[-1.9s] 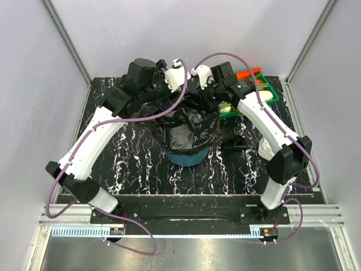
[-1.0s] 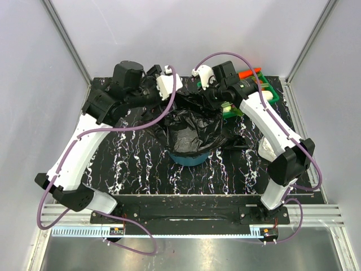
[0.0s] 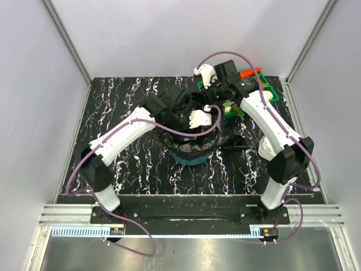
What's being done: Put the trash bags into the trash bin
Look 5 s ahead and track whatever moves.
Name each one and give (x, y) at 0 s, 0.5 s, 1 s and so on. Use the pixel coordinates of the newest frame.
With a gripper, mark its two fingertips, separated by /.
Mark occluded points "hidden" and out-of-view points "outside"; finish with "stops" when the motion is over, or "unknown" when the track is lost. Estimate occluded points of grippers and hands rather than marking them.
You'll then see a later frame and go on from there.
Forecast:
robot's left gripper: (185, 120)/(186, 140) (189, 131)/(188, 149) (193, 131)/(191, 149) (188, 112)/(189, 133) (183, 102)/(188, 122) (183, 101)/(189, 121) (184, 96)/(192, 115) (182, 88)/(192, 107) (184, 88)/(193, 107) (186, 90)/(195, 109) (194, 98)/(200, 118)
robot's right gripper: (208, 104)/(209, 104) (209, 104)/(210, 104) (209, 104)/(210, 103) (209, 104)/(210, 103) (208, 107)/(216, 98) (206, 98)/(219, 88) (213, 100)/(227, 88) (223, 124)/(234, 110) (221, 146)/(229, 134) (224, 140)/(224, 140) (226, 145)/(226, 145)

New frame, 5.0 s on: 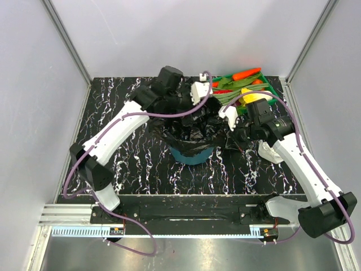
open black trash bag: (190, 123) (190, 125) (191, 125) (192, 124) (192, 123) (193, 120) (193, 119) (193, 117) (194, 118) (197, 122) (198, 120)
robot's left gripper: (195, 100)/(201, 120) (199, 115)/(199, 133) (201, 117)/(201, 135) (194, 119)/(195, 137) (190, 125)/(191, 142) (187, 127)/(188, 143) (187, 128)/(188, 144) (187, 133)/(188, 149) (187, 132)/(188, 148) (188, 128)/(189, 145) (189, 122)/(190, 139)
robot's right gripper: (227, 146)/(227, 146) (228, 150)/(228, 150) (228, 153)/(230, 149) (225, 135)/(234, 121) (222, 105)/(235, 93) (218, 102)/(231, 92) (219, 102)/(232, 92) (216, 102)/(229, 92) (214, 105)/(224, 97) (216, 106)/(217, 106) (216, 104)/(217, 103)

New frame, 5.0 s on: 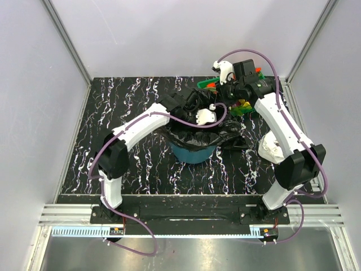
open black trash bag: (198, 120) (199, 117) (200, 115) (200, 114) (200, 114) (200, 113) (200, 112) (197, 112) (194, 113) (194, 115) (195, 117)
robot's left gripper: (189, 121)/(190, 139) (191, 114)/(193, 133) (193, 108)/(196, 128) (193, 107)/(197, 127) (196, 111)/(198, 132) (189, 96)/(196, 117) (186, 84)/(196, 104) (161, 69)/(178, 85) (145, 66)/(163, 81) (147, 71)/(164, 85) (157, 77)/(171, 94)
robot's right gripper: (216, 103)/(217, 103) (217, 100)/(218, 100) (217, 99)/(218, 99) (218, 99)/(218, 99) (216, 98)/(217, 98) (218, 97)/(218, 97) (211, 94)/(226, 87) (213, 98)/(225, 86) (212, 141)/(216, 127) (219, 139)/(219, 139) (218, 149)/(218, 149)

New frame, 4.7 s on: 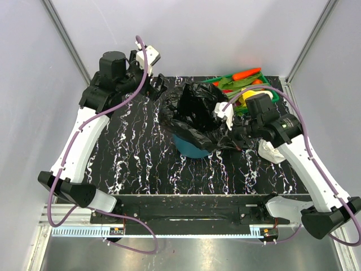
robot's left gripper: (150, 72)/(167, 87) (162, 86)/(172, 105) (159, 108)/(166, 126) (163, 116)/(164, 119) (163, 127)/(163, 127) (160, 117)/(166, 133) (153, 108)/(159, 128) (152, 92)/(160, 113) (152, 89)/(161, 109) (153, 90)/(161, 110) (153, 94)/(162, 113)
robot's right gripper: (218, 144)/(218, 144) (218, 150)/(218, 150) (216, 145)/(218, 143) (216, 145)/(217, 142) (217, 144)/(217, 143) (217, 145)/(219, 141) (220, 136)/(224, 124) (199, 107)/(199, 107) (193, 107)/(193, 107) (199, 109)/(199, 109) (200, 108)/(200, 108)

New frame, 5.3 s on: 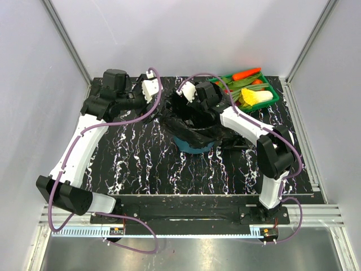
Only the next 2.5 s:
robot's left gripper: (153, 95)/(162, 114) (153, 94)/(161, 113) (147, 84)/(159, 101) (127, 74)/(145, 83) (119, 70)/(138, 76) (113, 67)/(132, 71)
robot's right gripper: (200, 103)/(200, 103) (199, 111)/(202, 107) (199, 93)/(209, 84) (224, 76)/(243, 67) (254, 68)/(279, 64) (265, 72)/(289, 70)

